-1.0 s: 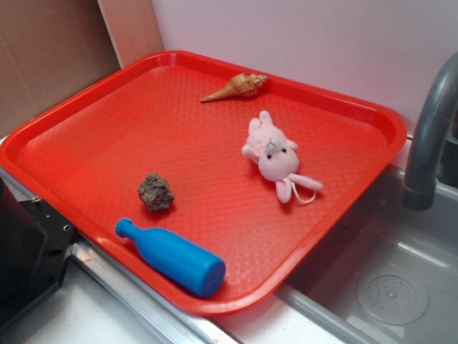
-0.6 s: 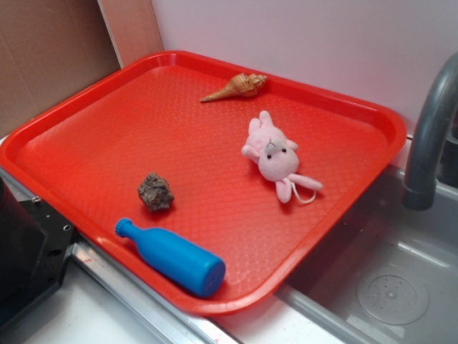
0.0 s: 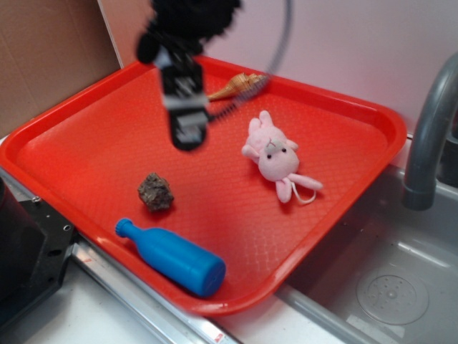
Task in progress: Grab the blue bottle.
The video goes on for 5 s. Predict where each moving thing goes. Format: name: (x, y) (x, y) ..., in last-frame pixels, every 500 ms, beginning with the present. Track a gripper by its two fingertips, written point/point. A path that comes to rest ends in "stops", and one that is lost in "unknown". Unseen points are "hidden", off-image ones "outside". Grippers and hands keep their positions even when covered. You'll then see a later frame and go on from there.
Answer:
blue plastic bottle: (175, 258) (175, 258) (175, 258) (175, 258) (179, 253) (189, 236) (179, 218) (148, 218) (129, 217) (129, 217) (131, 223)
robot's right gripper: (187, 121)/(193, 154) (228, 159)/(210, 210) (223, 164)/(200, 216) (217, 207)/(170, 264) (229, 251)/(178, 301) (256, 246)/(212, 291) (257, 244)/(226, 284) (236, 248)/(218, 292) (208, 216)/(195, 270) (186, 205)/(169, 259) (174, 228)/(150, 280)

